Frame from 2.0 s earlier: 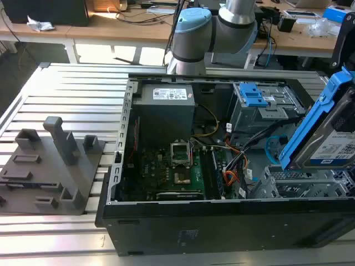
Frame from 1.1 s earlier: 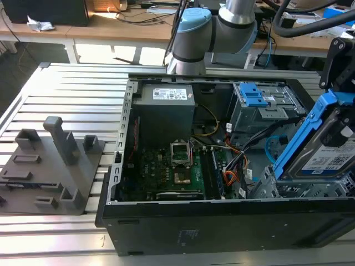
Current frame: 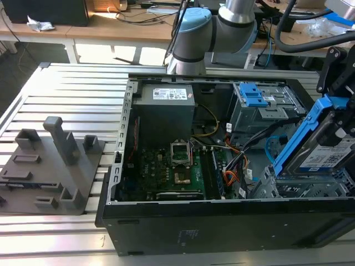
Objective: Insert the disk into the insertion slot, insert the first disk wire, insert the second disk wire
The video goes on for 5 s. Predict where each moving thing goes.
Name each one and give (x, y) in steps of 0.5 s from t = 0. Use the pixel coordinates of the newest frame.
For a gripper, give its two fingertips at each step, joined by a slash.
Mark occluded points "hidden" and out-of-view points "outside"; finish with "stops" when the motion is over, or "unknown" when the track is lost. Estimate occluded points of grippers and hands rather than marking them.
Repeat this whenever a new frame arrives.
hard drive in blue caddy: (328, 140) (327, 141) (325, 144) (320, 149) (315, 154) (312, 157) (309, 160) (306, 165) (302, 169) (299, 173) (296, 178)
gripper: (315, 126)/(324, 140) (314, 126)/(322, 140) (311, 130)/(320, 144) (308, 134)/(316, 148) (303, 140)/(311, 154) (300, 145)/(307, 159) (299, 146)/(306, 159) (298, 144)/(307, 161) (301, 151)/(303, 154) stops

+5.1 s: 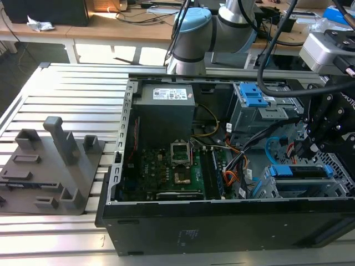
gripper: (302, 152)/(302, 153) (307, 152)/(307, 152) (313, 149)/(313, 149) (312, 138)/(312, 138) (304, 120)/(304, 120) (302, 116)/(302, 116) (301, 118)/(301, 118) (299, 122)/(300, 122) (304, 130)/(304, 130) stops

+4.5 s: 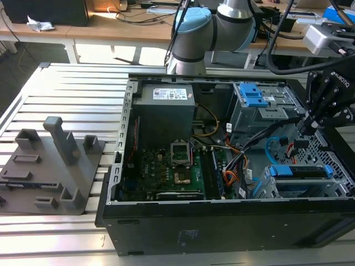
gripper: (304, 131)/(304, 131) (304, 131)/(305, 132) (301, 126)/(308, 136) (302, 129)/(309, 140) (298, 132)/(304, 142) (293, 133)/(298, 142) (294, 136)/(300, 146) (294, 137)/(300, 146) (296, 139)/(298, 144) (296, 140)/(298, 143) (298, 141)/(300, 143)

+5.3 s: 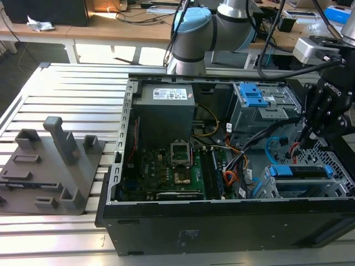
multicolored power cable with black connector: (300, 148) (301, 153) (303, 155) (303, 157) stops
gripper: (302, 141)/(304, 144) (306, 148)/(308, 150) (309, 152)/(311, 155) (310, 155)/(312, 158) (311, 157)/(313, 160) (311, 159)/(312, 163) stops

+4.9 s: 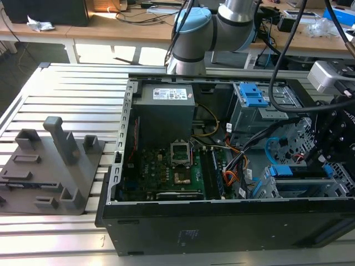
gripper: (310, 160)/(312, 163) (310, 160)/(312, 163) (310, 161)/(312, 164) (309, 161)/(311, 165) (309, 162)/(310, 165) (308, 163)/(310, 166) (308, 163)/(309, 167) (308, 163)/(309, 167) (307, 162)/(310, 169) (313, 155)/(316, 161) (320, 146)/(324, 152)

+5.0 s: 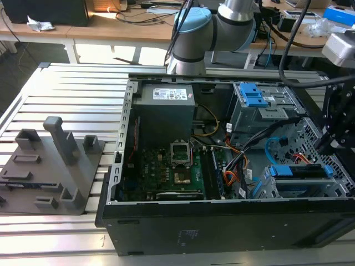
gripper: (320, 146)/(324, 152) (335, 134)/(336, 134) (345, 124)/(345, 124) (354, 113)/(354, 113) outside outside outside (350, 108)/(350, 108) (334, 108)/(334, 108) (320, 109)/(320, 109) (304, 112)/(304, 113)

